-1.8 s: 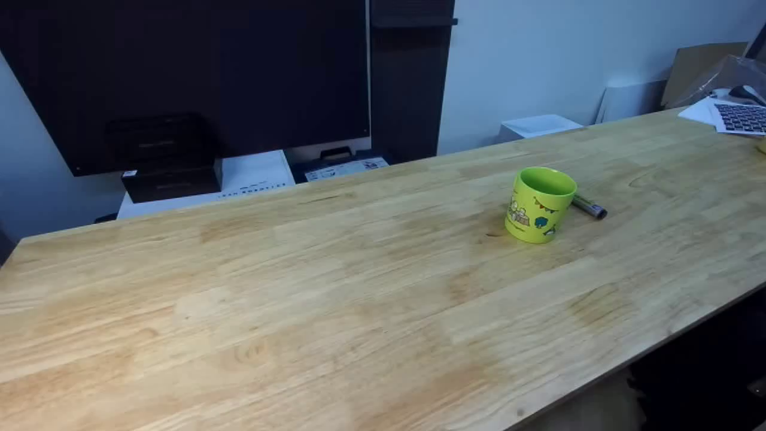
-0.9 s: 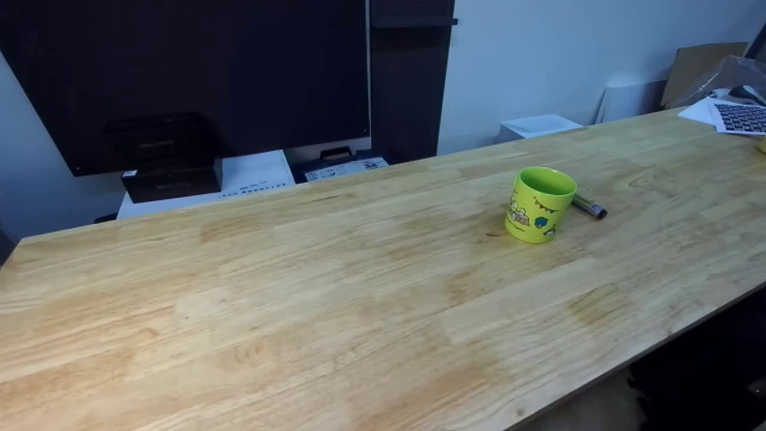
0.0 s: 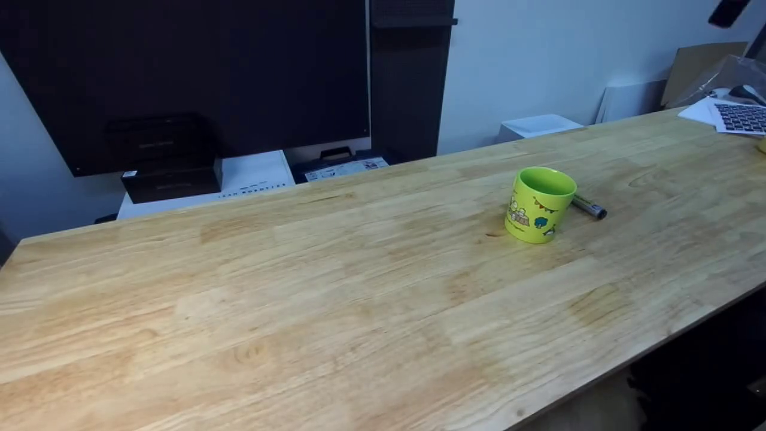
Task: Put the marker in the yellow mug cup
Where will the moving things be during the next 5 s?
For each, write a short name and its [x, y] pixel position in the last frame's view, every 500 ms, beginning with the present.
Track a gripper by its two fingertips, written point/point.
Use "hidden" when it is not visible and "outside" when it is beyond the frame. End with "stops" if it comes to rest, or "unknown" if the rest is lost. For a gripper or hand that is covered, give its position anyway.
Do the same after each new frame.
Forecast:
silver marker with black cap: [573, 199] [573, 199] [573, 199] [573, 199] [573, 199] [573, 199] [573, 199] [574, 197] [576, 194] [576, 170] [604, 130]
gripper: outside/[724, 27] outside/[720, 58] [708, 90]/[663, 99] [669, 123]/[631, 133] [640, 145]/[605, 157] [617, 176]/[586, 188] [622, 189]/[592, 200] [598, 191]/[583, 199] [582, 194]/[576, 197] [581, 176]/[576, 180] [603, 128]/[598, 131]

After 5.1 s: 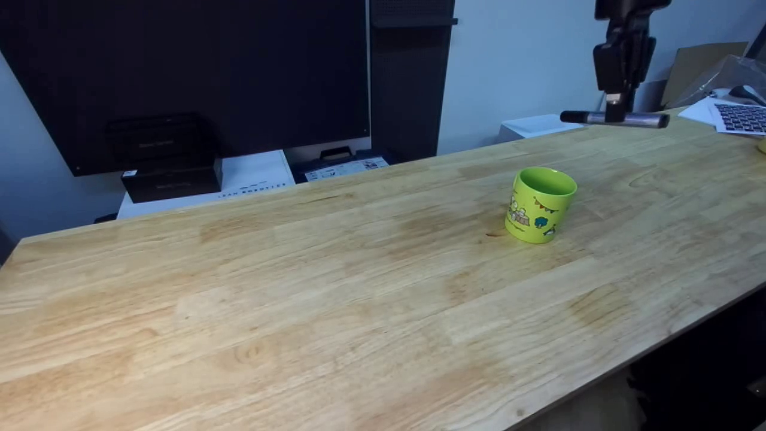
silver marker with black cap: [614, 119] [654, 85] [694, 51] [702, 107] [655, 152] [629, 155] [619, 159] [611, 173] [597, 180] [582, 174] [573, 163]
gripper: [620, 119]/[614, 121] [691, 59]/[688, 58] [697, 55]/[693, 53] [707, 111]/[704, 110] [661, 153]/[656, 155] [631, 155]/[626, 158] [628, 154]/[623, 157] [621, 170]/[616, 173] [602, 182]/[598, 185] [586, 177]/[582, 179] [578, 164]/[574, 165]

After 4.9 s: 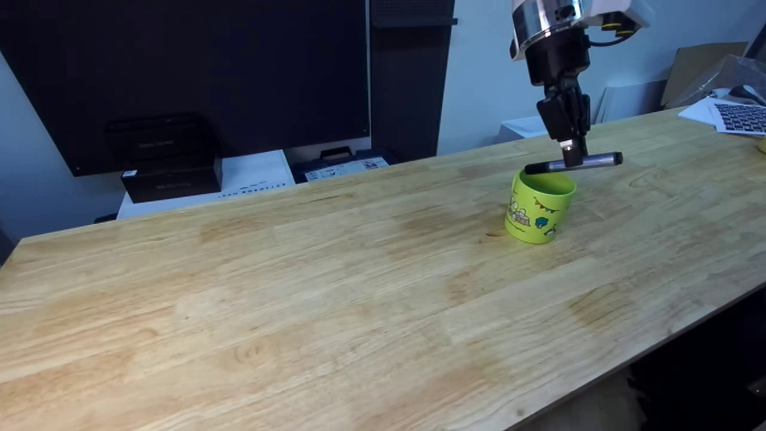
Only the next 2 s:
silver marker with black cap: [573, 163] [571, 166] [572, 171] [561, 184] [551, 197]
gripper: [579, 164]/[574, 166] [576, 167]/[572, 168] [578, 172]/[574, 174] [582, 168]/[570, 173] [573, 146]/[553, 153]

